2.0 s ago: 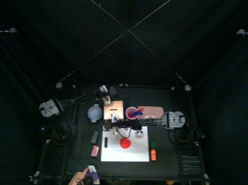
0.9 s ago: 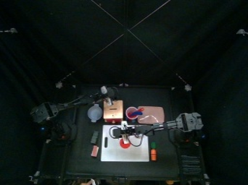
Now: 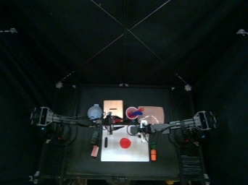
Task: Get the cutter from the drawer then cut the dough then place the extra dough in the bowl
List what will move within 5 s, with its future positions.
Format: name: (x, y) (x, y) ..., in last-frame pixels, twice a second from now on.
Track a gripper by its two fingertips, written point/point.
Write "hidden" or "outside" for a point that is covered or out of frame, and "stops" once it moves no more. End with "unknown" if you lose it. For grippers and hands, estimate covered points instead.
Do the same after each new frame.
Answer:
small metal cutter: (139, 134) (139, 134) (139, 134) hidden hidden hidden hidden (126, 142) stops
left gripper: (124, 120)/(124, 127) (121, 122)/(122, 129) (118, 125)/(119, 132) (118, 133)/(118, 139) (117, 133)/(117, 139) (116, 133)/(116, 139) (116, 132)/(115, 139) (116, 132)/(115, 139) (117, 132)/(117, 139) (120, 132)/(120, 138) (123, 134)/(122, 142)
right gripper: (139, 136)/(139, 130) (139, 136)/(139, 131) (139, 135)/(139, 131) (130, 140)/(129, 137) (128, 141)/(128, 138) (126, 143)/(126, 139) (126, 144)/(125, 139) (126, 144)/(125, 138) (129, 144)/(128, 136) (138, 142)/(136, 134) (137, 141)/(135, 133)

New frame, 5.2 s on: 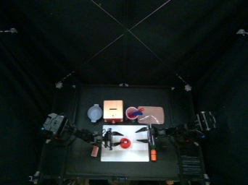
left gripper: (124, 135)/(123, 143) (124, 136)/(123, 144) (124, 137)/(123, 144) (124, 139)/(124, 145) (124, 139)/(124, 145) (124, 140)/(123, 144) stops
right gripper: (136, 140)/(135, 132) (133, 142)/(133, 134) (131, 144)/(130, 136) (128, 145)/(127, 138) (128, 146)/(127, 139) (128, 145)/(127, 140) stops

